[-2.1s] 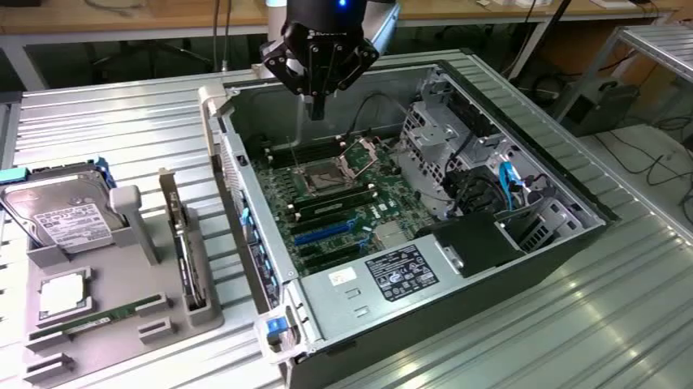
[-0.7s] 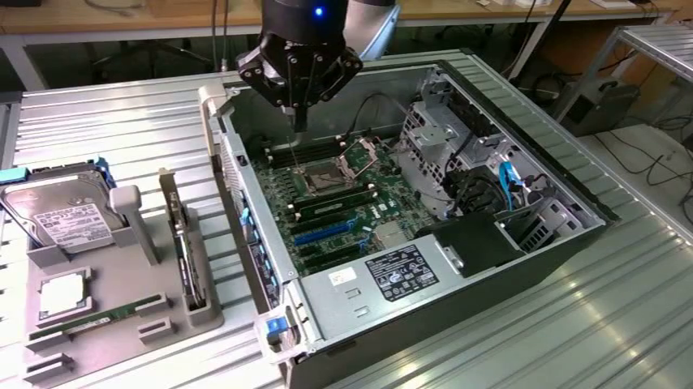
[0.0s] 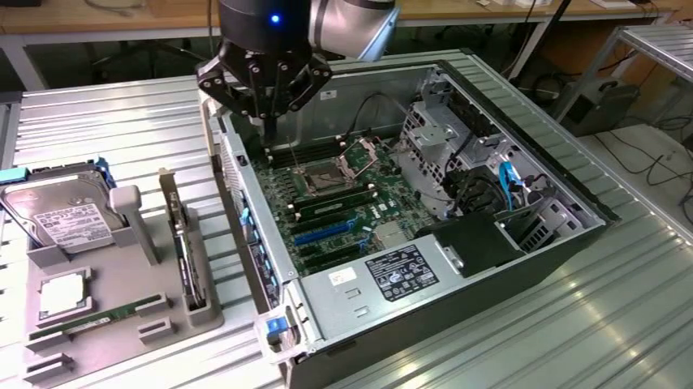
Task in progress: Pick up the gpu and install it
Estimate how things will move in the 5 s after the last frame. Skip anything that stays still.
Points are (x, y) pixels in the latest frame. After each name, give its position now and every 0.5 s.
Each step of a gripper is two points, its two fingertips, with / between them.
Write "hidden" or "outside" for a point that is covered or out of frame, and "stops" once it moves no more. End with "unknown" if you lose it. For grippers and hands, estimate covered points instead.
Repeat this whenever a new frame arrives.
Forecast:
gripper: (273, 137)/(273, 137) (251, 146)/(251, 146) (233, 157)/(232, 157) (216, 167)/(215, 167) (199, 176)/(198, 176) (179, 186)/(178, 186) (170, 190)/(169, 190) (170, 190)/(169, 190) (170, 190)/(169, 190) (171, 189)/(168, 190) (184, 187)/(155, 192)

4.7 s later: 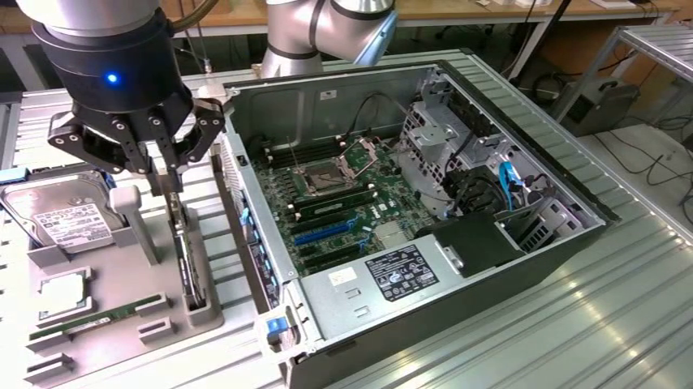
gripper: (174, 189)/(165, 191) (186, 186)/(152, 192) (183, 193)/(149, 199) (183, 201)/(150, 208) (187, 215)/(154, 222) (189, 221)/(157, 228) (190, 227)/(159, 234) (192, 232)/(161, 239) (194, 238)/(164, 245) stops

